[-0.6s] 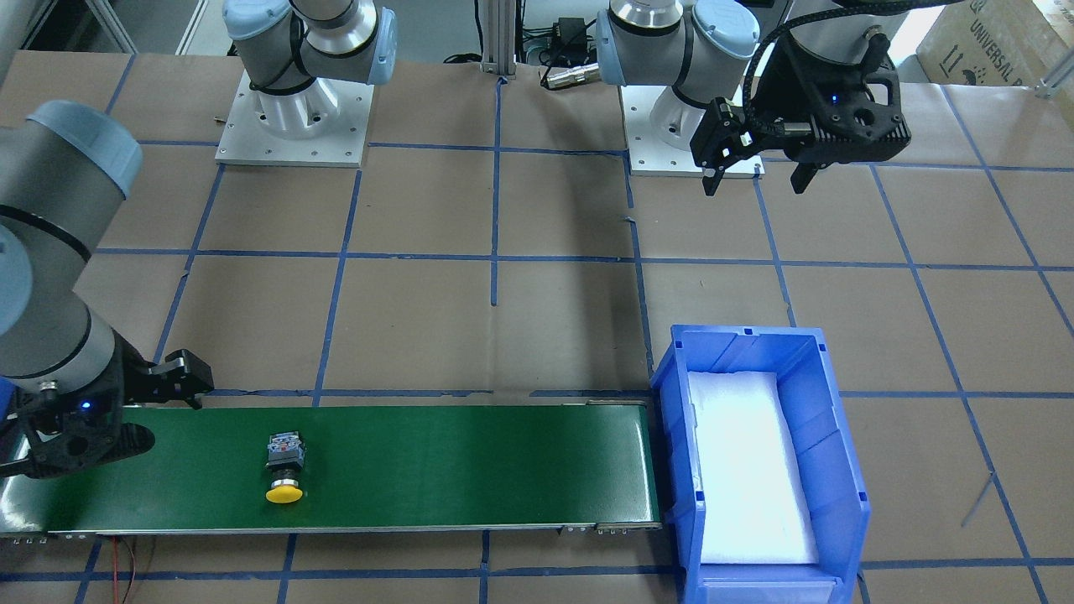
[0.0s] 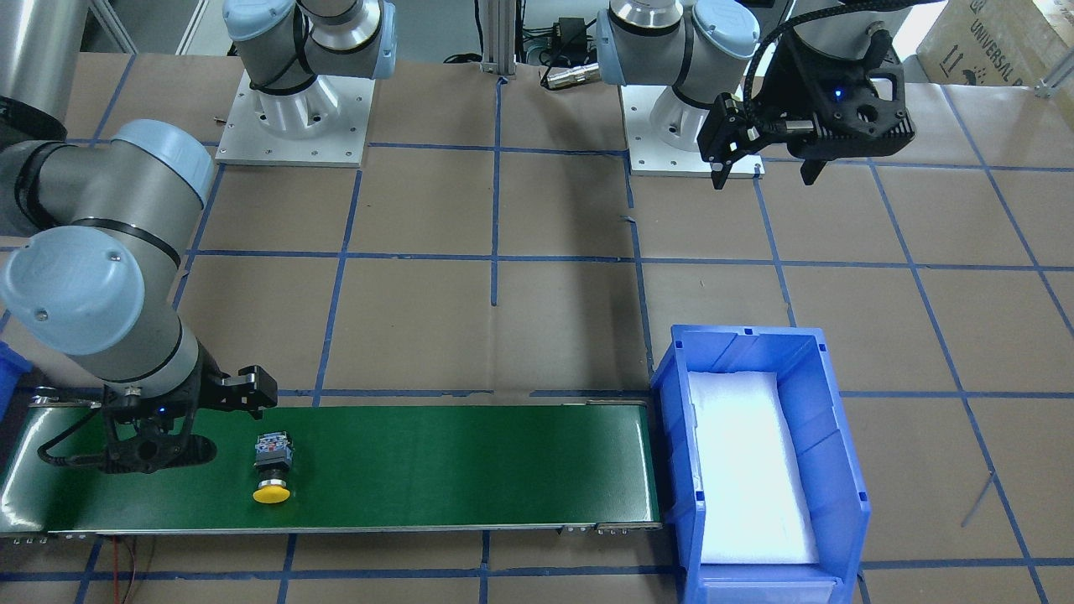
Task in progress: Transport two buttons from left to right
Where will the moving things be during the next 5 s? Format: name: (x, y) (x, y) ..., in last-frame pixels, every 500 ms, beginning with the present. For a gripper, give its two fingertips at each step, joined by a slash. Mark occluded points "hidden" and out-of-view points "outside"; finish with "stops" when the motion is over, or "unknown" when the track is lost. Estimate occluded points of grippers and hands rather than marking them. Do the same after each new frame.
yellow push button: (272, 466) (262, 467) (253, 468) (244, 468) (235, 468) (227, 468) hidden hidden hidden hidden hidden
robot's right gripper: (253, 407)/(171, 418) (274, 423)/(195, 436) (285, 445)/(212, 463) (277, 447)/(202, 464) (259, 451)/(185, 465) (252, 453)/(188, 465) (198, 463)/(162, 468) outside outside outside outside

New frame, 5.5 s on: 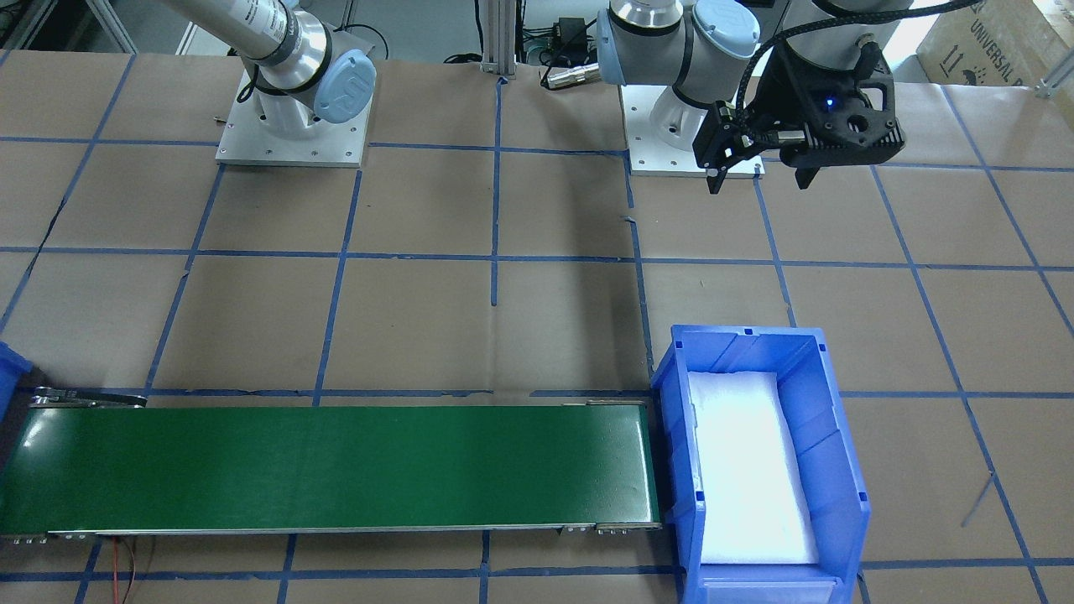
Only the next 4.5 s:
robot's right gripper: outside outside outside outside outside outside outside (55, 249)/outside (209, 241)/(119, 254) (332, 238)/(247, 239)

